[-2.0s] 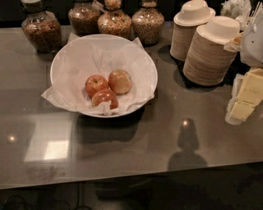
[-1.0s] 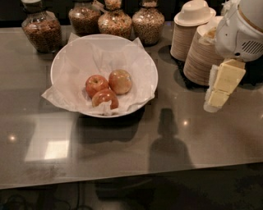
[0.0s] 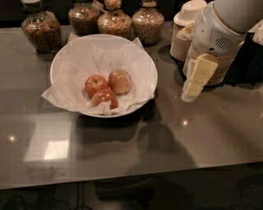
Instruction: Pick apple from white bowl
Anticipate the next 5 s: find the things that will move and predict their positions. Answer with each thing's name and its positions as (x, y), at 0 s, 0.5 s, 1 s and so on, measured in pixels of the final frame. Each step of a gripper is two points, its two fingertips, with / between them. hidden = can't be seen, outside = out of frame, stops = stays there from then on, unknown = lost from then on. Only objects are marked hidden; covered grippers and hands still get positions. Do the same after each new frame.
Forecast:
robot gripper: (187, 99)/(178, 36) (172, 89)/(164, 40) (156, 79)/(150, 45) (146, 73)/(139, 45) (144, 75)/(133, 37) (129, 73)/(120, 42) (128, 72)/(119, 42) (136, 75)/(127, 43) (136, 81)/(127, 48) (138, 88)/(126, 51) (142, 96)/(125, 42)

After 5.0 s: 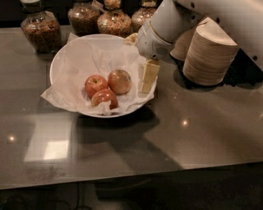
red-yellow apple: (120, 82) (120, 82) (119, 82) (120, 83) (121, 84) (121, 85) (120, 84) (120, 84) (123, 76) (128, 64) (132, 53)
white paper-lined bowl: (104, 76) (104, 76) (104, 76) (104, 76) (104, 76) (104, 76) (104, 76) (104, 76) (106, 75) (109, 75) (112, 74)
red apple: (97, 86) (97, 86) (97, 86) (97, 86) (97, 86) (97, 86) (97, 86) (97, 86) (98, 86) (101, 86) (104, 85)
dark red apple: (105, 100) (105, 100) (105, 100) (105, 100) (105, 100) (105, 100) (105, 100) (105, 100) (107, 100) (111, 99) (114, 98)
robot gripper: (142, 96)/(125, 42) (128, 94)/(117, 59) (124, 96)/(113, 66) (130, 99)/(113, 64) (130, 100)/(112, 60) (127, 98)/(112, 67) (124, 96)/(113, 73) (124, 96)/(114, 73) (127, 89)/(118, 65) (130, 78)/(123, 53) (133, 66)/(129, 41)

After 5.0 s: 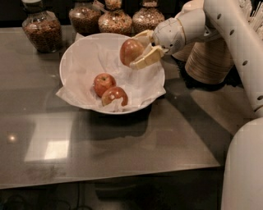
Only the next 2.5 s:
red-yellow apple: (132, 53) (123, 53) (114, 54) (109, 55) (120, 60) (129, 64)
robot gripper: (133, 66)/(129, 41) (124, 68)/(119, 40) (115, 69)/(109, 40) (111, 72)/(103, 40) (121, 78)/(112, 44) (129, 82)/(120, 46)

